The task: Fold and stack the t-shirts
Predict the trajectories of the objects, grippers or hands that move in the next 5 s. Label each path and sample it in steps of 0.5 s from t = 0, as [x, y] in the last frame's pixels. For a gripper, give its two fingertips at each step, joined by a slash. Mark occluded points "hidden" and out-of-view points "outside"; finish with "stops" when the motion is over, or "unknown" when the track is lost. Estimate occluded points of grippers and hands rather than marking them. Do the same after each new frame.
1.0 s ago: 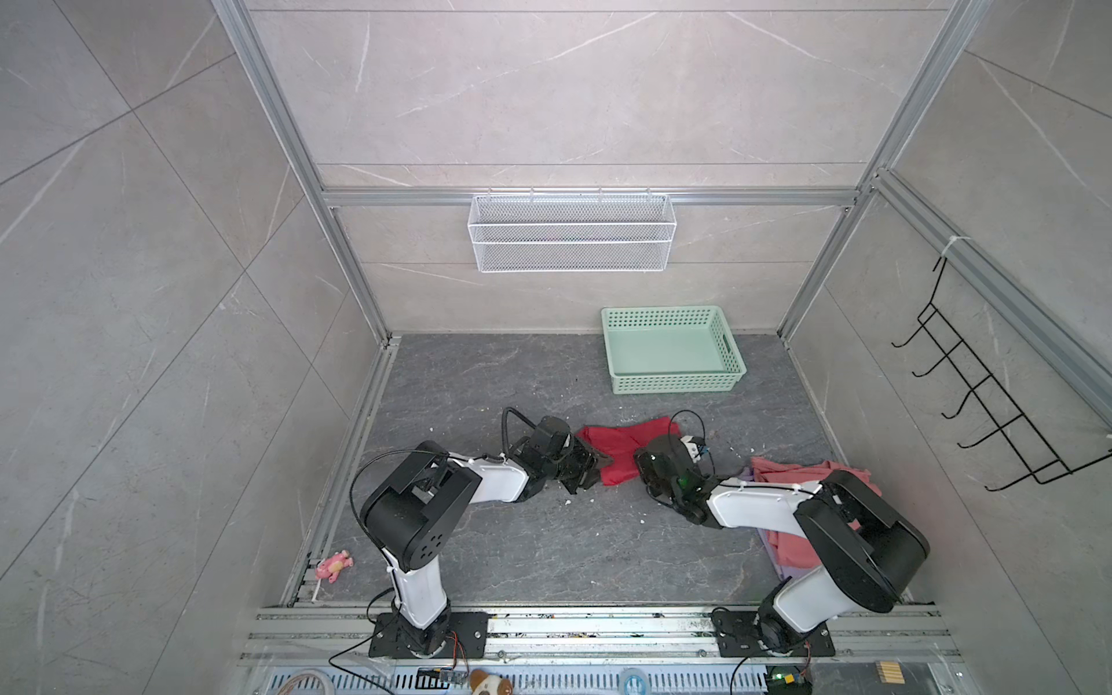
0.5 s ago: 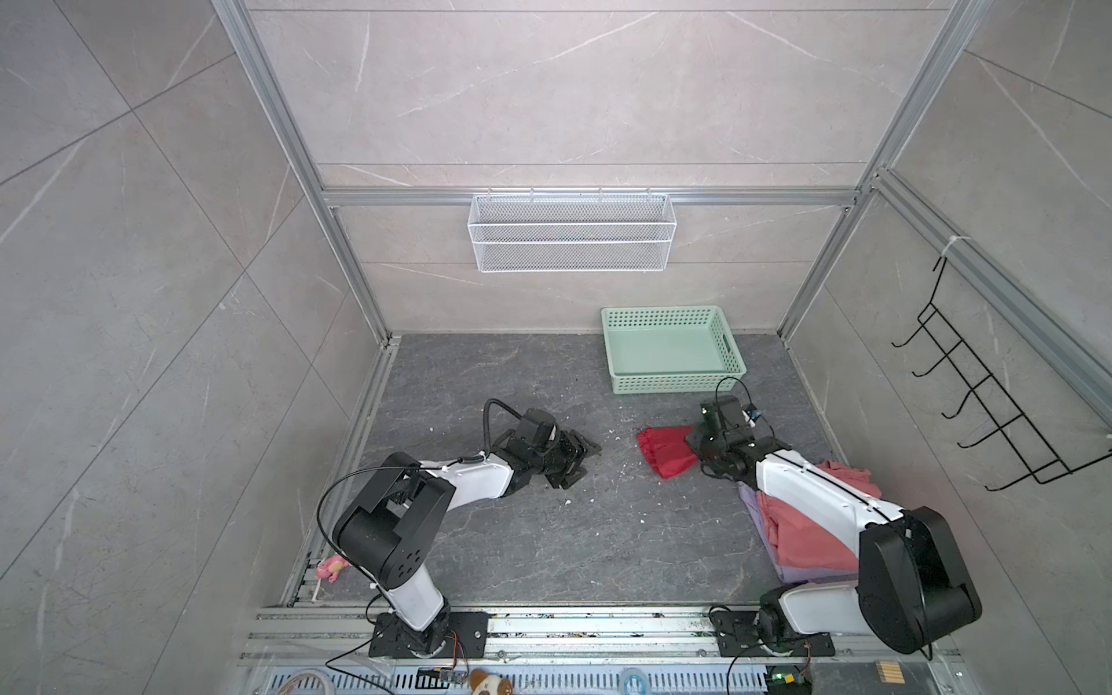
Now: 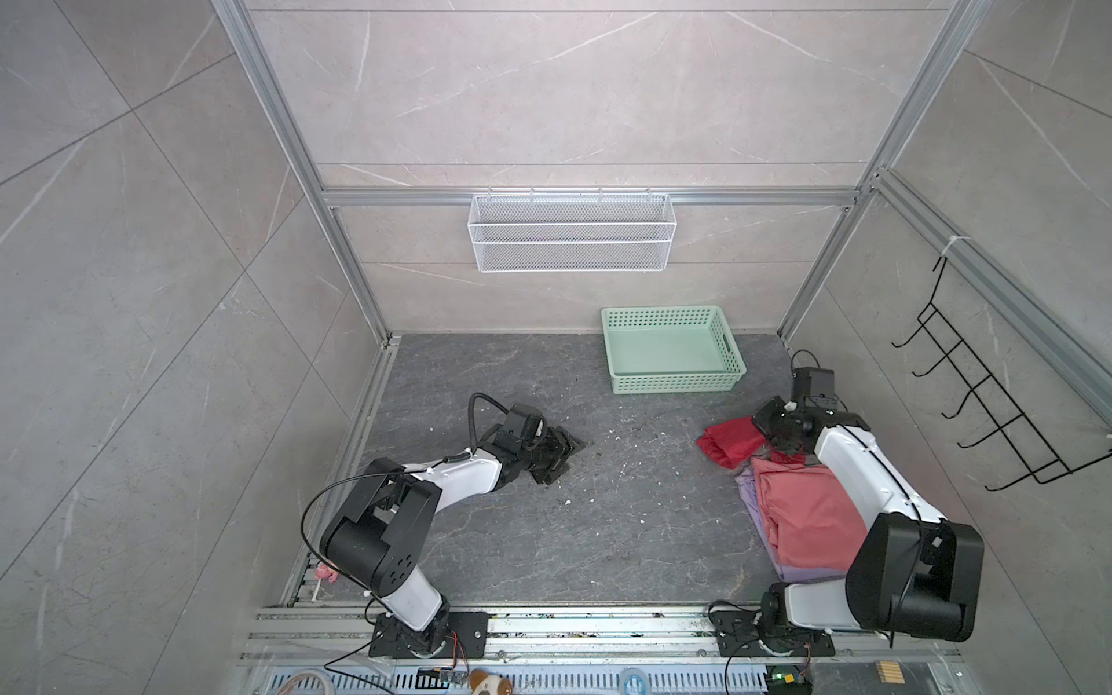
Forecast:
red t-shirt: [740, 443] [785, 447] [810, 457] [807, 471] [807, 479] [809, 483] [811, 487] [819, 490] [825, 492] stops
robot's left gripper: [570, 466]/[585, 446] [575, 461]/[589, 442] [581, 456]/[594, 436] [580, 447]/[592, 428] [579, 445]/[589, 425] [579, 444]/[589, 424] [572, 443]/[584, 424] [544, 417]/[568, 398] [453, 395]/[493, 378] [406, 429]/[450, 416] [404, 454]/[447, 442]
robot's right gripper: [758, 422]/[761, 426] [812, 420]/[816, 424] [830, 440]/[833, 445] [831, 470]/[835, 475] [843, 487]/[865, 518] [840, 470]/[853, 493] [822, 490]/[836, 513] [794, 428]/[818, 457] [717, 387]/[759, 400] [724, 411]/[771, 418] [716, 422]/[762, 427]

